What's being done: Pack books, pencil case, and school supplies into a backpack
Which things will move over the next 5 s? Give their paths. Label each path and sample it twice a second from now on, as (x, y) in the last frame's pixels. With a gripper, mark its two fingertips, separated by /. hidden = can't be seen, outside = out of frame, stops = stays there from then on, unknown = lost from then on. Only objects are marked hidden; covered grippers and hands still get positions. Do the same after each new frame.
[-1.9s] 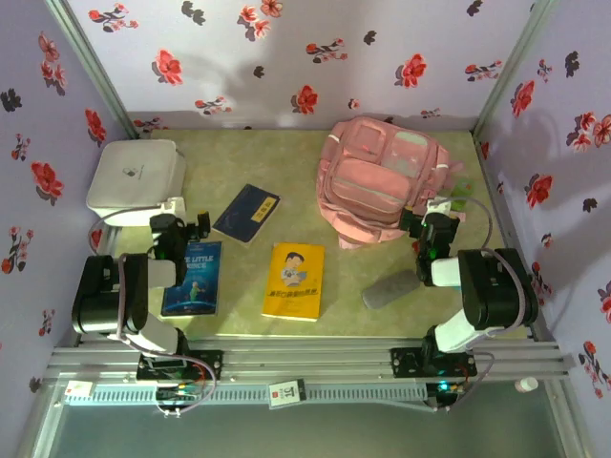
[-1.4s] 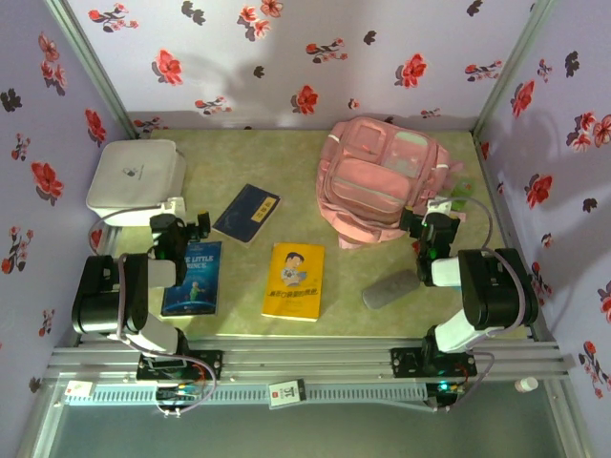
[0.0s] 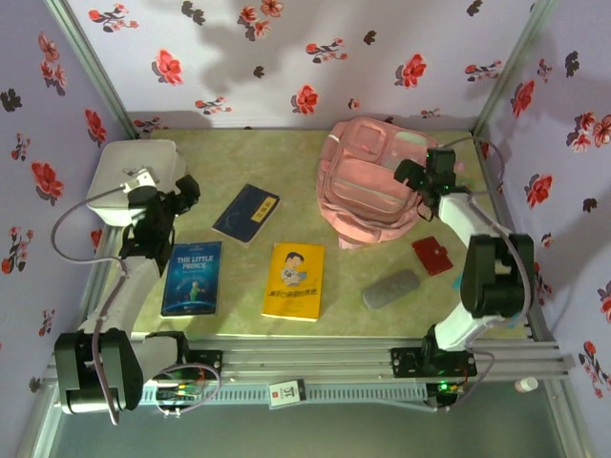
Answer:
pink backpack: (382, 179) (377, 178) (340, 177) (335, 176) (330, 176) (326, 175) (322, 174) (318, 172) stops
dark blue notebook with yellow label: (246, 213) (246, 213) (236, 214) (231, 213) (225, 213) (222, 213) (221, 213) (218, 211) stops
left gripper: (170, 178)/(189, 178) (221, 191)/(234, 198) (274, 192)/(277, 200) (280, 190)/(282, 198) (286, 189)/(288, 196) (302, 193)/(304, 201) (331, 212)/(332, 220) (343, 218)/(344, 225) (342, 211)/(343, 218) (339, 210)/(340, 216) (334, 212)/(335, 217)
right gripper: (400, 170)/(406, 181) (370, 175)/(373, 181) (324, 182)/(326, 188) (335, 186)/(337, 193) (347, 190)/(349, 198) (358, 196)/(360, 202) (364, 199)/(366, 204) (361, 193)/(364, 201) (355, 193)/(358, 201) stops

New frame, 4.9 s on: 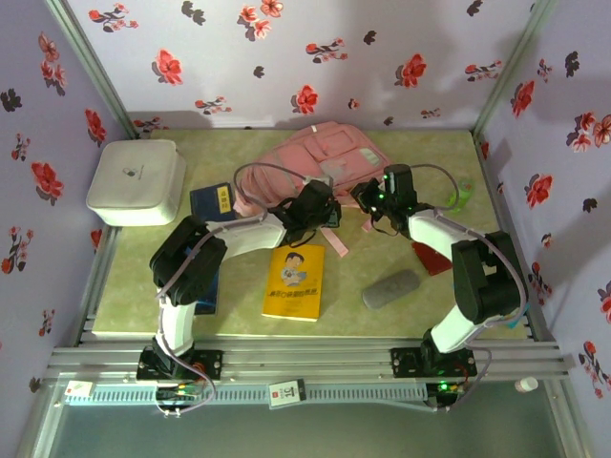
pink backpack: (315, 172) (315, 174) (317, 176) (323, 178) (333, 179) (334, 179) (333, 179) (337, 179) (342, 179) (339, 178) (336, 177)
left gripper: (337, 210)/(338, 215) (323, 221)/(324, 225) (310, 228)/(311, 232) (310, 228)/(311, 232) (324, 228)/(325, 232) (325, 230)/(326, 234) (305, 227)/(306, 231) (313, 226)/(314, 230) (324, 226)/(325, 230) (306, 220)/(307, 224) (290, 214)/(291, 218)
right gripper: (352, 193)/(356, 201) (355, 198)/(358, 204) (360, 200)/(363, 205) (363, 198)/(369, 209) (351, 203)/(362, 225) (349, 215)/(356, 226) (350, 213)/(354, 218) (350, 213)/(355, 222) (350, 217)/(356, 227) (351, 214)/(355, 220) (352, 210)/(355, 215)

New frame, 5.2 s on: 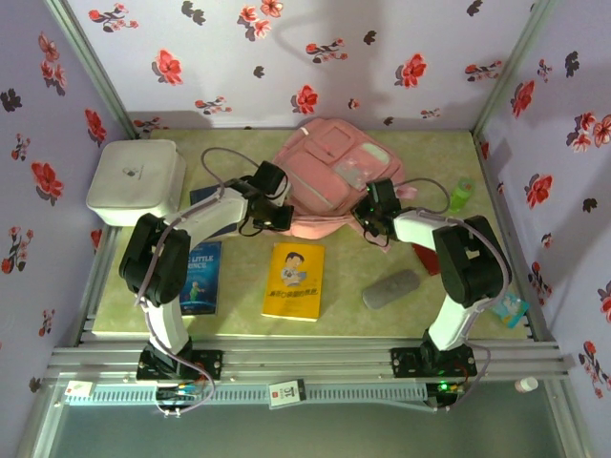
left gripper: (291, 216)/(292, 219) (291, 220)/(292, 224) (293, 221)/(294, 225) (291, 221)/(292, 225) (286, 220)/(287, 223) (283, 218)/(284, 222) (311, 222)/(312, 226) (326, 228)/(327, 231) (328, 228)/(329, 231) (321, 225)/(322, 229) (306, 221)/(307, 224)
right gripper: (351, 210)/(354, 215) (351, 213)/(354, 217) (351, 213)/(354, 218) (351, 213)/(354, 218) (351, 213)/(354, 218) (354, 207)/(357, 212) (368, 197)/(374, 207) (362, 204)/(374, 225) (353, 211)/(365, 232) (354, 213)/(361, 224) (354, 213)/(357, 218)

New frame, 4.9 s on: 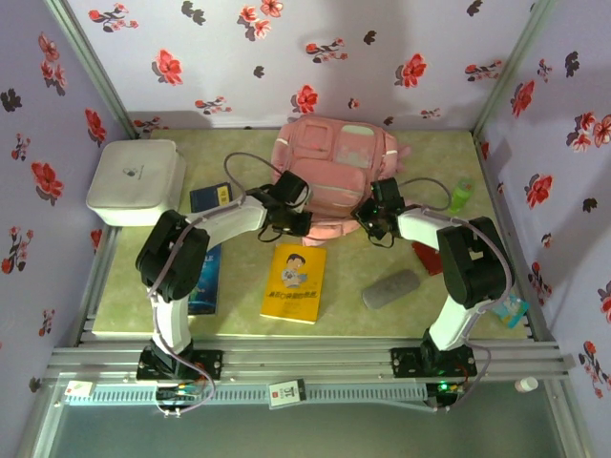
left gripper: (309, 221)/(310, 225) (298, 219)/(299, 222) (276, 211)/(275, 217) (290, 216)/(288, 224) (302, 216)/(299, 223) (308, 215)/(305, 220) (313, 217)/(312, 221) (326, 222)/(324, 226) (320, 222)/(318, 226) (315, 221)/(313, 225) (301, 208)/(300, 212)
right gripper: (354, 213)/(357, 218) (353, 213)/(356, 218) (362, 210)/(365, 215) (366, 209)/(369, 214) (367, 209)/(369, 214) (367, 209)/(369, 214) (370, 206)/(374, 212) (376, 201)/(381, 209) (367, 210)/(371, 217) (358, 218)/(362, 224) (353, 221)/(357, 226)

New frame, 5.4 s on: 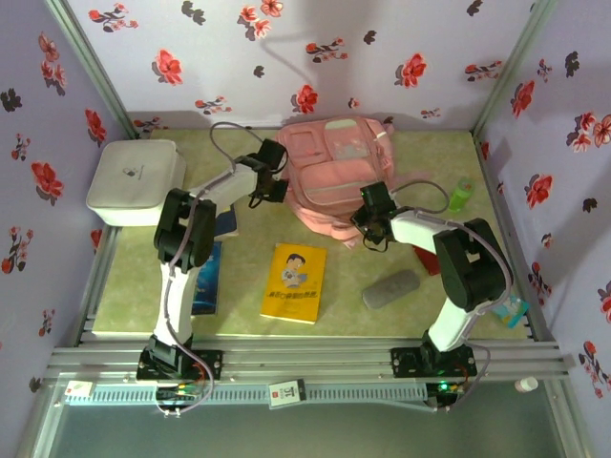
yellow book with cartoon cover: (294, 283) (294, 283) (294, 283) (293, 283) (291, 278) (290, 277) (290, 276) (291, 274) (294, 270) (294, 260) (286, 214)
left gripper: (286, 190)/(285, 194) (280, 208)/(279, 215) (274, 228)/(274, 240) (283, 249)/(280, 264) (277, 254)/(270, 272) (274, 258)/(262, 279) (276, 260)/(259, 282) (277, 259)/(262, 280) (280, 253)/(267, 274) (277, 249)/(269, 266) (268, 210)/(261, 223)
right gripper: (352, 219)/(356, 225) (337, 228)/(340, 238) (321, 239)/(324, 252) (312, 253)/(315, 266) (304, 245)/(306, 257) (304, 248)/(306, 260) (304, 250)/(306, 263) (303, 249)/(306, 261) (305, 247)/(307, 260) (308, 239)/(311, 253) (310, 210)/(316, 229)

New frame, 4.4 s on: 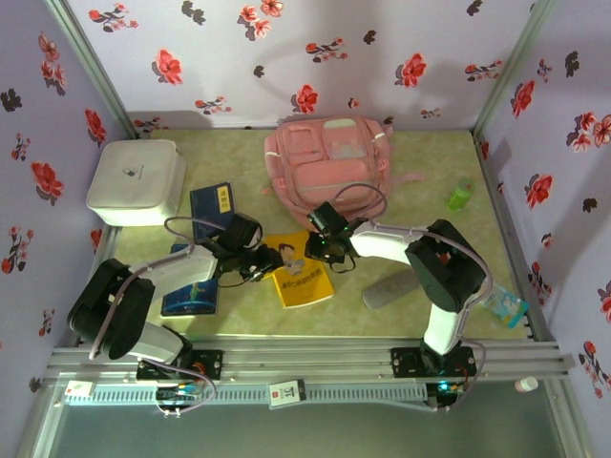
yellow book with cartoon cover: (296, 269) (288, 224) (280, 178) (276, 146) (279, 136) (293, 150) (359, 169) (399, 189) (402, 195) (418, 198) (418, 200)
left gripper: (279, 257)/(270, 275) (270, 217)/(263, 232) (260, 178)/(255, 188) (256, 150)/(253, 159) (260, 142)/(257, 152) (265, 151)/(262, 170) (311, 170)/(307, 183) (341, 196)/(333, 206) (342, 205)/(332, 213) (340, 200)/(333, 205) (339, 190)/(334, 193)
right gripper: (307, 245)/(310, 258) (310, 215)/(315, 234) (313, 186)/(320, 210) (313, 164)/(317, 192) (309, 155)/(305, 180) (321, 162)/(320, 176) (373, 179)/(373, 189) (402, 197)/(403, 206) (406, 202)/(407, 210) (417, 208)/(417, 216) (417, 210)/(418, 219)

